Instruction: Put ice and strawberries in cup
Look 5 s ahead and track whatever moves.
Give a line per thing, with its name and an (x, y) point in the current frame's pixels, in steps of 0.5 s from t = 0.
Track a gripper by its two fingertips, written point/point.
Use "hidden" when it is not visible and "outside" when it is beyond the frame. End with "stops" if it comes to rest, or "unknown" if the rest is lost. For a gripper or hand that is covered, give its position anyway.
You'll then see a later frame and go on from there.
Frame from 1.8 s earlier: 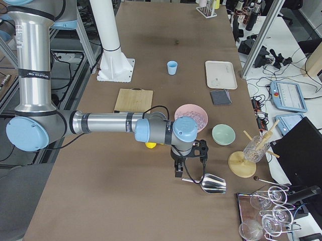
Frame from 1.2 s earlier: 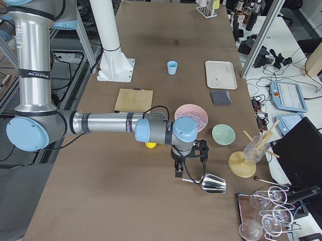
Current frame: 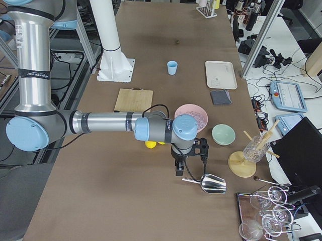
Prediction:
robot's right gripper: (178, 153)/(178, 172) (179, 152)/(179, 171) (180, 151)/(180, 170) (193, 133)/(197, 149) (199, 105)/(207, 116) (194, 100)/(202, 109) (194, 108)/(201, 116) (193, 114)/(198, 121) (192, 115)/(197, 121) (191, 115)/(196, 122) (189, 116)/(194, 123)

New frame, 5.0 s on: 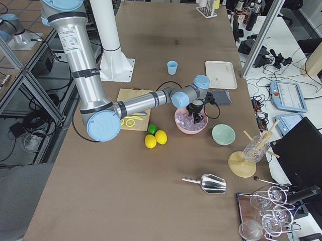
clear ice cube: (193, 121) (193, 121) (193, 121) (194, 117) (194, 104) (189, 86) (183, 77) (178, 69) (174, 62) hidden hidden
robot's right gripper: (189, 116)/(194, 123) (189, 118)/(194, 124) (190, 121)/(193, 124) (195, 116)/(198, 119) (196, 105)/(199, 108) (189, 78)/(190, 82) (179, 55)/(179, 58) (178, 57)/(178, 60) (175, 58)/(175, 61) (174, 58)/(175, 62) (176, 53)/(177, 63)

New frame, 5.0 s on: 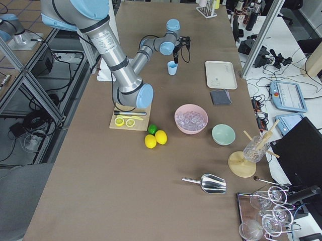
robot's right gripper: (176, 53)/(177, 63) (191, 68)/(194, 78) (197, 88)/(204, 98) (193, 104)/(201, 113) (195, 113)/(201, 121) (195, 115)/(200, 122) (194, 115)/(199, 122) (191, 115)/(196, 122) (189, 117)/(193, 123) (189, 118)/(192, 123) (191, 119)/(193, 121)

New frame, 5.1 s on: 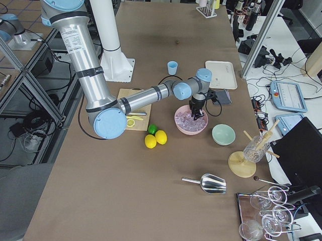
clear ice cube: (193, 118) (186, 90) (179, 70) (170, 63) (168, 62) hidden hidden hidden hidden hidden hidden
robot's right gripper: (192, 117)/(194, 119) (192, 91)/(194, 94) (176, 62)/(176, 65) (168, 58)/(168, 61) (169, 60)/(169, 63) (170, 60)/(170, 63) (171, 58)/(171, 65) (180, 55)/(180, 66) (196, 82)/(200, 93) (198, 108)/(206, 119) (193, 110)/(201, 121)

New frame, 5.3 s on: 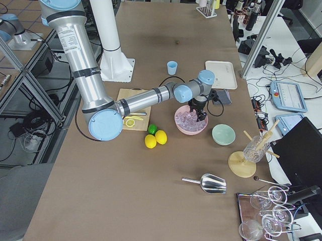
clear ice cube: (187, 122) (187, 122) (187, 122) (188, 121) (191, 118) (193, 108) (193, 83) (186, 76) (179, 69) (173, 63) hidden
robot's right gripper: (190, 112)/(197, 121) (187, 116)/(192, 123) (184, 118)/(190, 125) (184, 119)/(189, 125) (185, 121)/(187, 124) (194, 109)/(196, 112) (191, 74)/(192, 77) (176, 62)/(176, 64) (174, 60)/(174, 62) (174, 58)/(174, 63) (181, 56)/(181, 65)

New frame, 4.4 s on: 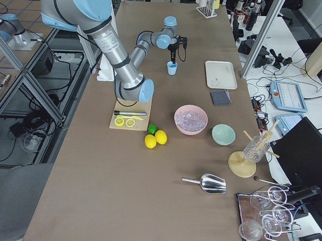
robot's left gripper: outside outside (202, 0)/(198, 4) (199, 14)/(196, 17) (190, 24)/(187, 28) (183, 34)/(180, 38) (181, 37)/(177, 42) (181, 39)/(177, 43) stops
robot's right gripper: (174, 59)/(174, 63) (179, 55)/(179, 63) (195, 68)/(196, 78) (207, 83)/(209, 95) (203, 93)/(206, 106) stops

